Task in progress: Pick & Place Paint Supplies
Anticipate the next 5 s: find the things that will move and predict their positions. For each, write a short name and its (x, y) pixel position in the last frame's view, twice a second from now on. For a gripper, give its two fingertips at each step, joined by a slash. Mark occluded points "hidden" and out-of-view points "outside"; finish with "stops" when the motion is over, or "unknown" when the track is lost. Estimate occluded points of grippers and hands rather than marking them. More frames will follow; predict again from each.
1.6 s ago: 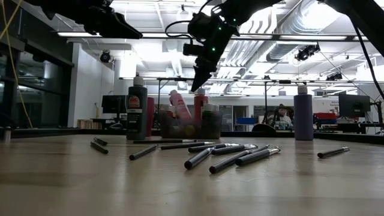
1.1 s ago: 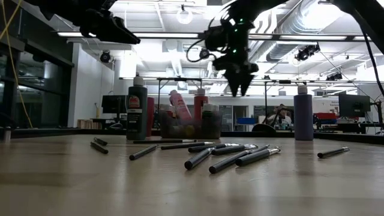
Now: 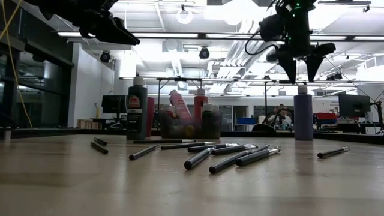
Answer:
purple paint bottle: (303, 114) (303, 114) (297, 108) (281, 92) (236, 49) (200, 59) (203, 86) (204, 102) stops
robot's left gripper: (139, 43)/(136, 43) (139, 43)/(136, 43) (139, 43)/(136, 44) (139, 43)/(136, 44) (139, 44)/(136, 44) (139, 44)/(136, 44) (139, 44)/(136, 44) (139, 44)/(136, 44) (139, 44)/(136, 44) (139, 44)/(137, 44) (138, 56)/(137, 55)
robot's right gripper: (294, 85)/(311, 82) (295, 95)/(311, 93) (300, 94)/(307, 93) (285, 77)/(292, 78) (242, 29)/(247, 33) (208, 40)/(212, 44) (206, 72)/(211, 74) (207, 80)/(212, 82) (204, 79)/(211, 81) (203, 72)/(213, 75) (216, 56)/(226, 60)

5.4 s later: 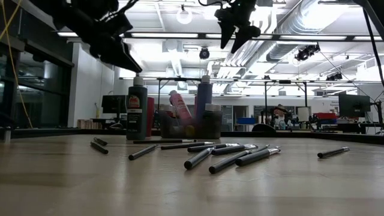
dark green paint bottle: (137, 110) (137, 110) (137, 110) (137, 110) (137, 110) (146, 95) (170, 81) (185, 92) (184, 103) stops
robot's left gripper: (141, 71)/(139, 71) (141, 76)/(140, 77) (141, 78)/(140, 79) (143, 82)/(143, 82) (141, 83)/(142, 84) (146, 77)/(147, 76) (167, 45)/(168, 45) (189, 70)/(191, 69) (184, 82)/(187, 81) (184, 83)/(188, 82) (187, 76)/(191, 76)

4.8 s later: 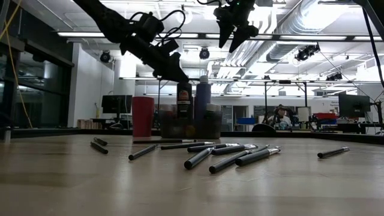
dark green paint bottle: (184, 103) (183, 103) (176, 105) stops
robot's left gripper: (185, 82)/(188, 81) (189, 68)/(193, 68) (189, 58)/(191, 58) (178, 53)/(179, 53) (158, 58)/(157, 56) (148, 59)/(149, 57) (118, 80)/(124, 79) (130, 74)/(132, 74) (140, 68)/(138, 69) (140, 68)/(137, 69) (137, 71)/(133, 72)
robot's right gripper: (220, 47)/(230, 52) (221, 47)/(230, 52) (225, 49)/(235, 53) (234, 50)/(242, 54) (237, 51)/(245, 56) (253, 74)/(263, 77) (296, 67)/(312, 72) (328, 94)/(355, 100) (335, 124)/(362, 126) (335, 146)/(364, 147) (337, 155)/(364, 156)

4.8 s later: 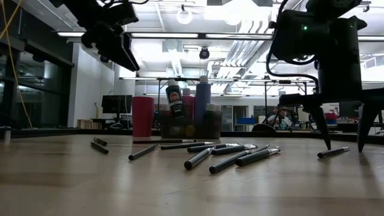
thin black paintbrush: (333, 152) (333, 152) (342, 153) (342, 138) (310, 91) (280, 47) (252, 24) (231, 13) (217, 8) (217, 12) (208, 25)
robot's left gripper: (138, 70)/(135, 71) (136, 71)/(133, 72) (137, 71)/(133, 72) (137, 71)/(133, 71) (156, 52)/(155, 50) (173, 16)/(176, 10) (181, 6)/outside (204, 7)/outside (216, 5)/outside outside outside
robot's right gripper: (334, 152)/(362, 154) (342, 156)/(357, 157) (348, 157)/(350, 157) (331, 141)/(332, 141) (289, 77)/(289, 77) (264, 29)/(265, 29) (237, 1)/(237, 2) outside outside outside outside

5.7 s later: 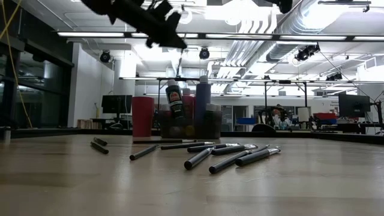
thin black paintbrush: (180, 59) (158, 69) (149, 89) (149, 108) hidden hidden hidden hidden hidden hidden hidden
robot's left gripper: (187, 46)/(187, 46) (160, 62)/(160, 62) (150, 75)/(152, 75) (148, 74)/(154, 72) (156, 54)/(159, 51) (160, 43)/(160, 38) (160, 39)/(158, 34) (159, 40)/(157, 34) (159, 43)/(156, 38) stops
robot's right gripper: outside outside/(251, 3) outside/(252, 7) outside/(252, 8) (267, 41)/(281, 56) (261, 76)/(286, 87) (270, 124)/(304, 132) (272, 141)/(301, 148) (273, 142)/(296, 147) (272, 142)/(297, 147) (279, 156)/(305, 160)

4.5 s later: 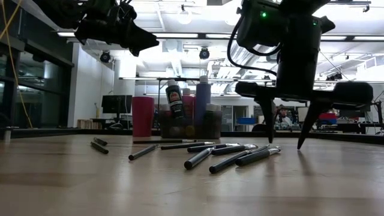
thin black paintbrush: (266, 151) (266, 151) (284, 152) (300, 151) (294, 140) (278, 108) (242, 57) (219, 28) (209, 17) (209, 19) (208, 24)
thick black paintbrush: (257, 156) (257, 156) (292, 159) (343, 163) hidden hidden hidden hidden hidden hidden hidden
robot's left gripper: (159, 43)/(156, 38) (159, 43)/(156, 38) (159, 43)/(156, 38) (159, 43)/(156, 38) (159, 43)/(156, 38) (158, 43)/(156, 38) (163, 35)/(160, 29) (176, 10)/(174, 1) (203, 10)/outside (213, 9)/outside (213, 6)/(213, 5)
robot's right gripper: (273, 143)/(298, 147) (280, 156)/(306, 160) (294, 159)/(302, 160) (298, 157)/(298, 157) (285, 141)/(285, 141) (274, 95)/(274, 95) (236, 35)/(236, 35) (217, 4)/(217, 4) outside outside outside

